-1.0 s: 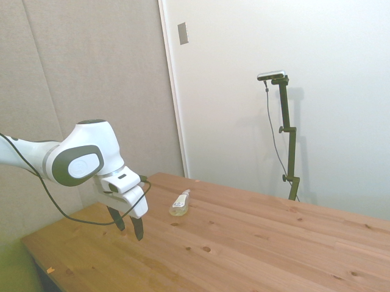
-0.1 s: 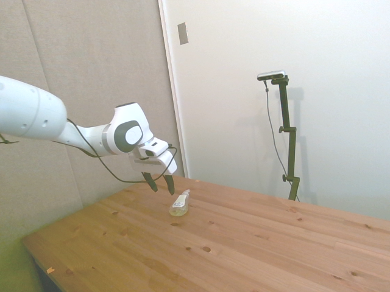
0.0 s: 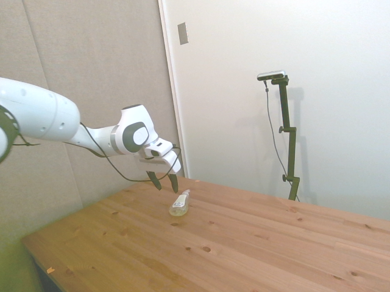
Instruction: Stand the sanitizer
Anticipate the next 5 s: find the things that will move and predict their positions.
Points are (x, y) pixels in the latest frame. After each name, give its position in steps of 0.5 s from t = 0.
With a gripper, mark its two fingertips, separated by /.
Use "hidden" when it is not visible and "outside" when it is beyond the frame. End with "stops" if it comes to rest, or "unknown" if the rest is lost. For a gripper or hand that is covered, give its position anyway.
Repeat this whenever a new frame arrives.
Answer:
clear sanitizer pump bottle: (180, 204) (180, 204) (180, 204) (180, 204) (181, 205) (181, 204) (183, 194) (185, 184) (190, 186) (190, 197) (189, 196)
gripper: (176, 190)/(161, 187) (190, 186)/(177, 183) (195, 192)/(182, 189) (198, 194)/(185, 191) (199, 195)/(189, 192) (197, 195)/(193, 194) (199, 181)/(197, 180) (194, 163)/(193, 162) (196, 167)/(194, 166) (194, 178)/(193, 177) (193, 174)/(192, 173)

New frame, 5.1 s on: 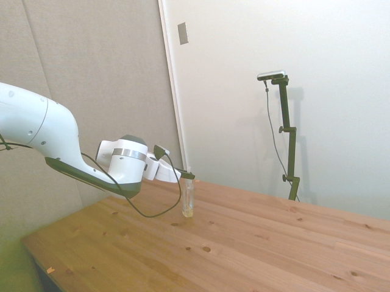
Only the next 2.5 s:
gripper: (192, 175)/(190, 174) (189, 178)/(188, 177) (188, 183)/(184, 180) (183, 201)/(175, 193) (156, 211)/(146, 203) (151, 215)/(134, 207)

